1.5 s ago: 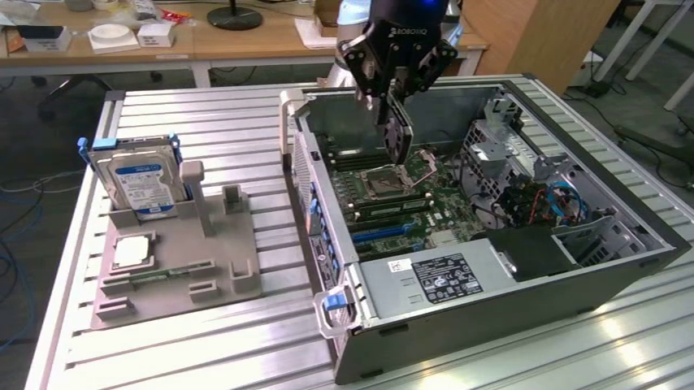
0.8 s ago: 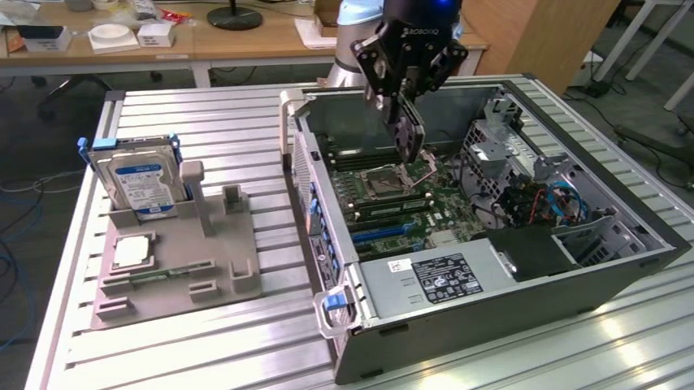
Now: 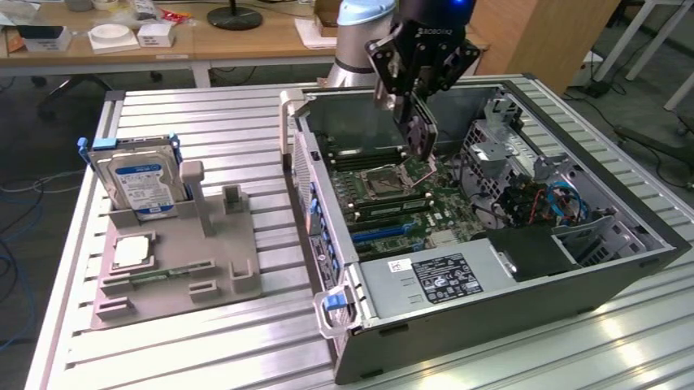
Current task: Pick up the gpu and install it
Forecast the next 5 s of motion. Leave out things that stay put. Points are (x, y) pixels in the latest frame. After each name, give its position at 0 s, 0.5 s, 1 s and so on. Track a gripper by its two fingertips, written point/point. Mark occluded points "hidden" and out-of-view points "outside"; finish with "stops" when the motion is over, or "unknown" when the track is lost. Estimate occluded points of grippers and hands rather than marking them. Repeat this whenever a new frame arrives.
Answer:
graphics card: (411, 114) (417, 114) (424, 114) (430, 114) (436, 113) (442, 112) (448, 111) (455, 111) stops
gripper: (412, 119)/(400, 120) (420, 118)/(408, 119) (426, 118)/(414, 119) (432, 118)/(420, 119) (439, 117)/(427, 118) (447, 117)/(435, 118) (453, 116)/(441, 117) (459, 116)/(448, 117) (466, 115)/(455, 116) stops

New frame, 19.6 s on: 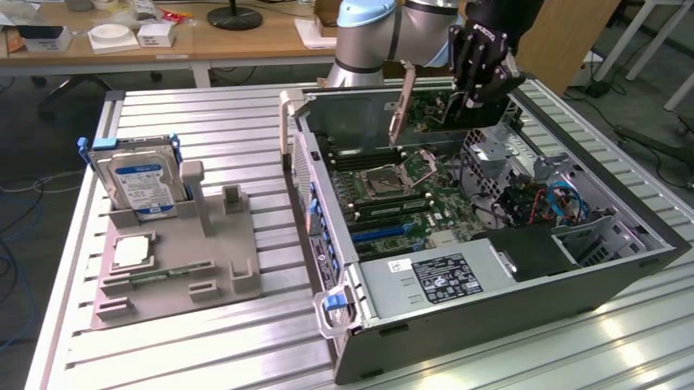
graphics card: (453, 108) (453, 109) (452, 110) (452, 111) (451, 112) (450, 117) (449, 120) (448, 122) (446, 123) (445, 125) (441, 127)
gripper: (456, 112)/(462, 120) (456, 112)/(462, 120) (456, 112)/(462, 120) (456, 113)/(461, 121) (454, 116)/(460, 124) (453, 120)/(459, 128) (451, 124)/(457, 132) (451, 125)/(457, 133) (450, 125)/(456, 133) (449, 126)/(454, 134) (446, 129)/(451, 137)

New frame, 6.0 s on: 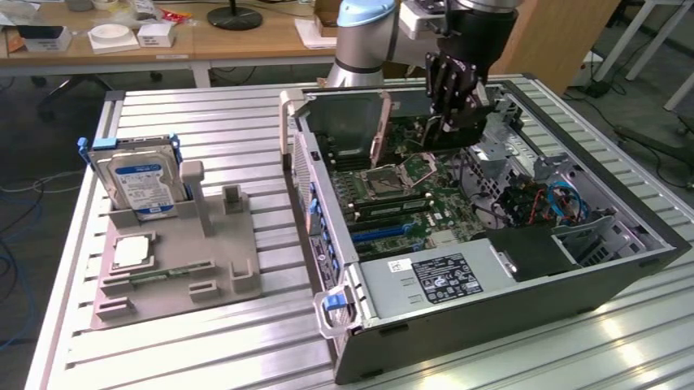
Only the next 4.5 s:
graphics card: (432, 131) (428, 133) (425, 135) (421, 139) (418, 141) (415, 143) (414, 146) (414, 149) stops
gripper: (435, 134)/(440, 142) (431, 136)/(437, 144) (427, 138)/(432, 146) (424, 143)/(430, 151) (422, 145)/(427, 153) (419, 146)/(424, 155) (418, 148)/(423, 157) (419, 152)/(424, 160) stops

